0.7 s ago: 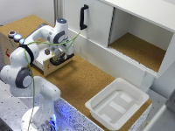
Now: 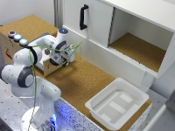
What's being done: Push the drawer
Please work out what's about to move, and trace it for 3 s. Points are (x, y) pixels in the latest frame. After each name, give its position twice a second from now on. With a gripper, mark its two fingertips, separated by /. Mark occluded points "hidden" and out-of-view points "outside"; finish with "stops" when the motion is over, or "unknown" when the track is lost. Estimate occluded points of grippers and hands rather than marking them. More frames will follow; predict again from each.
wooden drawer with black handle: (52, 58) (52, 58) (50, 56) (46, 53) (42, 49) (40, 47) (40, 47)
gripper: (68, 61)/(61, 56) (68, 60)/(63, 57) (65, 58)/(63, 56) (60, 54)/(58, 53) (54, 51)/(52, 49) (52, 47)/(48, 45) (53, 41)/(45, 37)

